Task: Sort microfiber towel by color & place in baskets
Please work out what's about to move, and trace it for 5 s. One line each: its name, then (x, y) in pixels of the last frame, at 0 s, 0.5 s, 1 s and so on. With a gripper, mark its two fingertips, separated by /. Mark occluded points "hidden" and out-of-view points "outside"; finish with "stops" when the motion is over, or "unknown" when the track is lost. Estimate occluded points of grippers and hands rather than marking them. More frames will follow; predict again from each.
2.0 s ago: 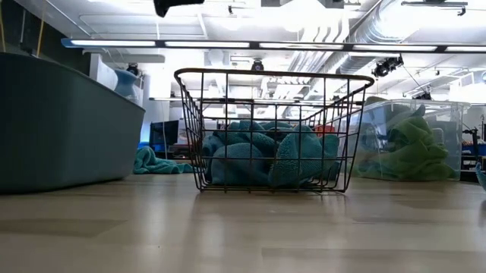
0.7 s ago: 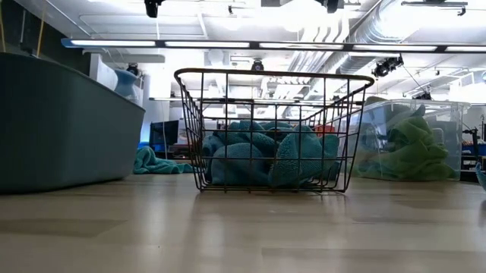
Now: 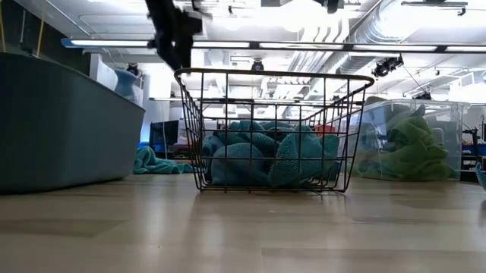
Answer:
teal microfiber towel: (158, 163) (158, 163) (158, 163) (158, 163) (158, 164) (159, 163) (167, 147) (185, 90) (180, 19) (179, 7) (194, 12)
robot's left gripper: (179, 68)/(187, 67) (164, 122)/(171, 126) (155, 140)/(161, 145) (152, 146)/(159, 151) (150, 158)/(156, 163) (156, 163)/(156, 163) (167, 140)/(167, 140) (188, 68)/(188, 68) outside outside outside
robot's right gripper: outside outside outside/(282, 6) outside/(280, 10) outside/(279, 9) outside/(280, 11) outside/(279, 10) outside outside outside outside

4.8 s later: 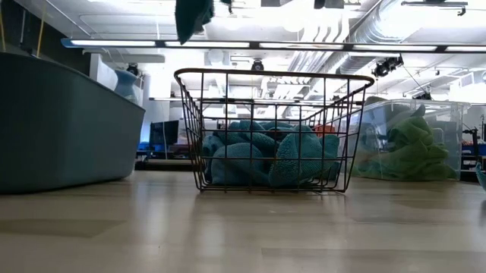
teal microfiber towel: (194, 12) (195, 11) (203, 7) (263, 15) (272, 65) (268, 101) (262, 124) (261, 135) (261, 135) (261, 128) (260, 127)
robot's left gripper: outside outside outside outside (280, 58)/(280, 58) (250, 89)/(250, 89) (249, 117)/(249, 117) (243, 167)/(243, 167) (245, 160)/(245, 160) (237, 110)/(237, 105) (227, 17)/(229, 1)

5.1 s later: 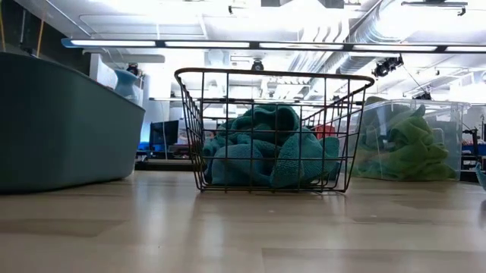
pink microfiber towel: hidden hidden hidden hidden hidden hidden hidden hidden (484, 52) (477, 83) (468, 122)
blue-teal microfiber towel: (482, 177) (482, 177) (482, 177) (482, 177) (482, 177) (482, 177) (482, 178) (480, 181) (475, 116) (474, 133) (473, 169)

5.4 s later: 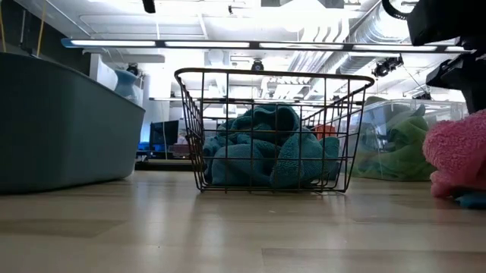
pink microfiber towel: (461, 153) (464, 146) (455, 106) (416, 67) (321, 34) (269, 22) (264, 24) (259, 26) (253, 25) (251, 18) (263, 14)
robot's right gripper: outside/(484, 143) outside outside outside outside outside outside outside outside outside outside

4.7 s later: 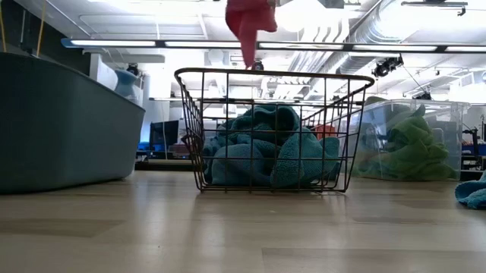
pink microfiber towel: (250, 15) (271, 14) (273, 12) (258, 14) (224, 14) (190, 15) (154, 18) (110, 33) (85, 48) (113, 61) (105, 74)
robot's left gripper: outside outside outside outside outside outside outside outside (84, 49)/(84, 49) (130, 37)/(130, 37) (102, 77)/(102, 77)

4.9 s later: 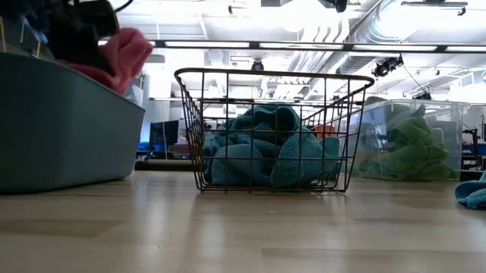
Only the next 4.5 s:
pink microfiber towel: (108, 71) (95, 87) (82, 106) (80, 108) (84, 89) hidden hidden hidden hidden hidden
robot's left gripper: (111, 69)/(111, 69) (84, 94)/(84, 94) (66, 127)/(66, 127) (65, 128)/(62, 124) (71, 85)/(59, 63) (59, 57)/(45, 33) (143, 11)/outside outside outside outside

